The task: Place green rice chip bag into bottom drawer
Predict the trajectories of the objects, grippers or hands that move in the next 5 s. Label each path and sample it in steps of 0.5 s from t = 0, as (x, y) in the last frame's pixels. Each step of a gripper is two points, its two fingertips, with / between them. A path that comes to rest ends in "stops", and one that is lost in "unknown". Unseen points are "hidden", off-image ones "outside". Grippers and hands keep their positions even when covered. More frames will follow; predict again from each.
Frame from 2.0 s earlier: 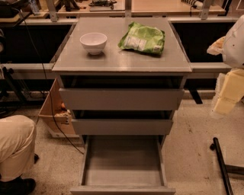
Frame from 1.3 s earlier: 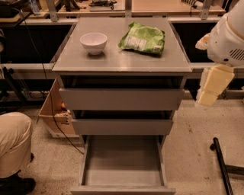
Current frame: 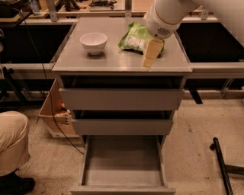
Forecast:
green rice chip bag: (143, 38) (143, 38) (143, 38) (143, 38) (143, 38) (142, 38) (140, 38) (137, 43) (134, 47) (133, 56) (137, 76)
robot gripper with yellow fingers: (146, 67)/(145, 18) (147, 65)/(149, 18) (148, 62)/(153, 18) (148, 58)/(157, 20) (148, 54)/(160, 21) (146, 50)/(157, 26) (145, 47)/(153, 30) (145, 48)/(151, 34) (144, 48)/(149, 38) (146, 54)/(149, 46) (150, 71)/(154, 64)

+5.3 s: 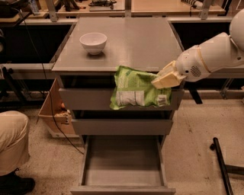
green rice chip bag: (139, 89) (141, 96) (141, 114) (141, 133) (140, 142) (140, 151) (139, 157) (138, 162) (136, 165) (132, 167) (127, 169)
robot gripper with yellow fingers: (152, 83)/(156, 75) (153, 89)/(156, 82) (152, 108)/(154, 100) (150, 127)/(152, 120) (149, 137)/(151, 130) (148, 146)/(149, 140) (147, 154)/(148, 147) (145, 159)/(146, 153) (143, 163)/(144, 157) (139, 165)/(140, 159) (134, 167)/(136, 162)

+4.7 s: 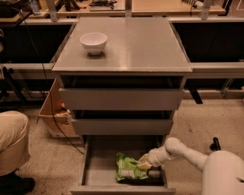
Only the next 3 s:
green rice chip bag: (131, 168) (125, 169) (122, 169) stops
robot gripper with yellow fingers: (138, 166)/(139, 160) (133, 167)/(134, 162) (130, 167)/(131, 162) (130, 170)/(131, 159) (131, 179)/(132, 152) (140, 182)/(137, 152) (152, 184)/(145, 151)

